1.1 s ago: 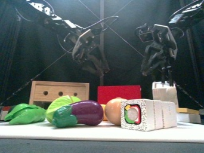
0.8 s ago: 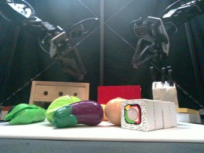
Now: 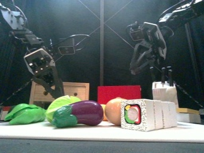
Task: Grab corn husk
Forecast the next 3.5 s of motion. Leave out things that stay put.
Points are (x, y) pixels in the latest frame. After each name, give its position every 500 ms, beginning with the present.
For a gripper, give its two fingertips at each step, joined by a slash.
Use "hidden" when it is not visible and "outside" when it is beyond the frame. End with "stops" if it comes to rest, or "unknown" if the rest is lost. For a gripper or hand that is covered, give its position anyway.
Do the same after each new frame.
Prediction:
left gripper: (61, 105)/(64, 104) (56, 109)/(60, 108) (53, 115)/(61, 113) (58, 112)/(67, 111) (58, 113)/(69, 111) (60, 114)/(69, 111) (61, 114)/(69, 112) (61, 114)/(68, 112)
right gripper: (131, 73)/(134, 74) (131, 75)/(134, 77) (131, 75)/(134, 77) (131, 76)/(134, 78) stops

